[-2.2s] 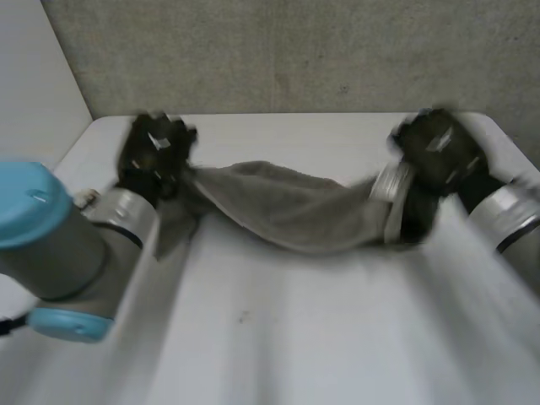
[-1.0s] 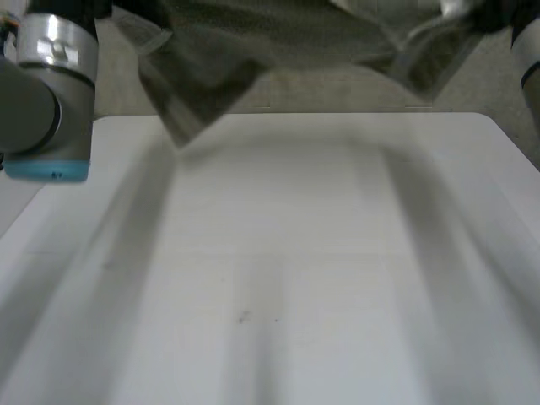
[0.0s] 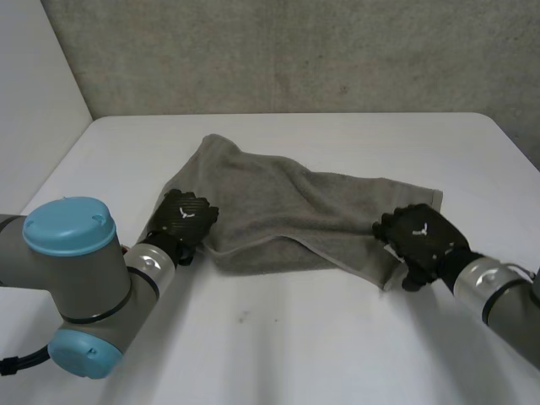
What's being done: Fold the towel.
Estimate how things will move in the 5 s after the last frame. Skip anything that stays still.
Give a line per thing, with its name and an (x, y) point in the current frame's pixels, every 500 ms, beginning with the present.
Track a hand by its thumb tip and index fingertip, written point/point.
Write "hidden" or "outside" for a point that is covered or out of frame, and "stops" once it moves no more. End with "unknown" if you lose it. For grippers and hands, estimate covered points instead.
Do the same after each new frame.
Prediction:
grey towel: (285, 215) (285, 214) (303, 218) (307, 219) (307, 219) (309, 220) (304, 223) (293, 257) (294, 250) (295, 235) (294, 230)
left black-gloved robot hand: (187, 261)/(211, 223) (189, 265)/(214, 223) (165, 257)/(197, 192) (156, 257)/(184, 202) (152, 261)/(174, 224) (163, 245)/(178, 226) (138, 233)/(149, 223) (90, 260)/(101, 246) (105, 235)/(116, 222) (132, 203)/(144, 181) (138, 192)/(159, 140)
right black-gloved robot hand: (408, 287)/(377, 232) (413, 267)/(390, 235) (482, 237)/(472, 217) (496, 237)/(488, 218) (491, 245)/(483, 225) (490, 249)/(481, 229) (491, 253)/(480, 232) (510, 276)/(495, 260) (486, 246)/(475, 225) (458, 216)/(451, 181) (455, 211)/(448, 155)

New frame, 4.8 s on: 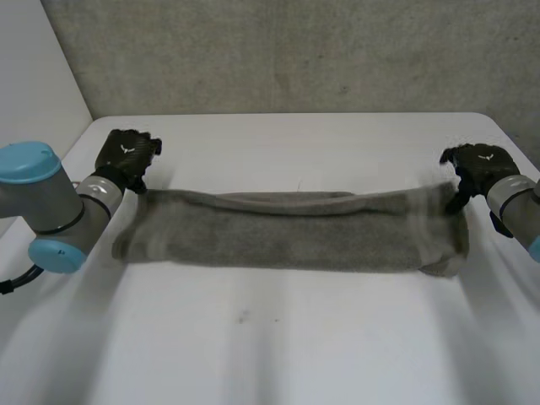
grey towel: (295, 230) (293, 230) (300, 230) (307, 230) (330, 234) (357, 240) (384, 245) stops
left black-gloved robot hand: (142, 191)/(159, 152) (133, 193)/(159, 123) (140, 211)/(166, 140) (147, 229)/(173, 157) (149, 234)/(176, 161) (150, 236)/(177, 162) (150, 237)/(178, 163) (159, 240)/(187, 165) (161, 243)/(191, 170) (165, 246)/(195, 173) (167, 248)/(197, 174)
right black-gloved robot hand: (450, 211)/(442, 161) (464, 212)/(456, 146) (478, 228)/(472, 185) (492, 245)/(488, 223) (456, 232)/(445, 208) (407, 212)/(386, 179) (359, 192)/(328, 149) (339, 234)/(318, 181) (531, 267)/(524, 226) outside outside

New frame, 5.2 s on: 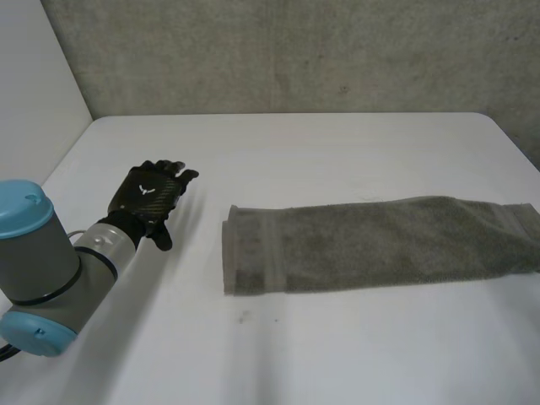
grey towel: (384, 245) (377, 244) (340, 244) (310, 244) (310, 244) (312, 246) (291, 250) (274, 252) (272, 254) (271, 260) (276, 264)
left black-gloved robot hand: (167, 248)/(197, 174) (166, 246)/(196, 173) (160, 240)/(187, 165) (173, 239)/(199, 163) (264, 260)/(290, 186) (223, 257)/(238, 186) (204, 228)/(216, 147) (198, 218)/(208, 133) (234, 281)/(246, 204) (228, 290)/(242, 215) (193, 228)/(205, 137)
right black-gloved robot hand: outside (533, 238)/(532, 216) (379, 243)/(358, 201) (276, 255)/(242, 195) (381, 296)/(354, 227) (404, 278)/(383, 240) (338, 264)/(310, 216) (289, 257)/(257, 199) (307, 273)/(281, 211) (322, 261)/(299, 202) (378, 202)/(365, 127)

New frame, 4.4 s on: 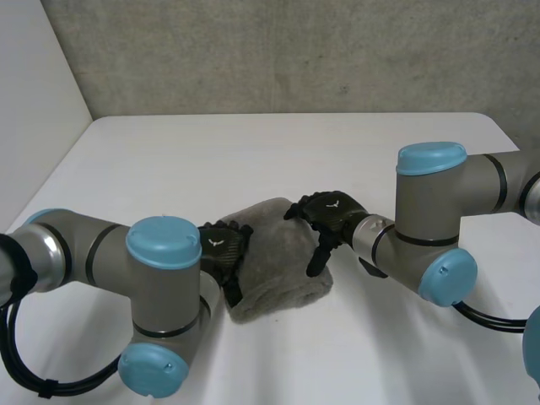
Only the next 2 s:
grey towel: (270, 259) (275, 263) (281, 267) (365, 230) (447, 192)
left black-gloved robot hand: (235, 303)/(250, 230) (200, 241)/(213, 152) (166, 178)/(176, 74) (151, 153)/(159, 42) (149, 153)/(158, 40)
right black-gloved robot hand: (311, 273)/(286, 217) (367, 214)/(352, 142) (422, 155)/(418, 67) (443, 133)/(442, 40) (441, 136)/(440, 44)

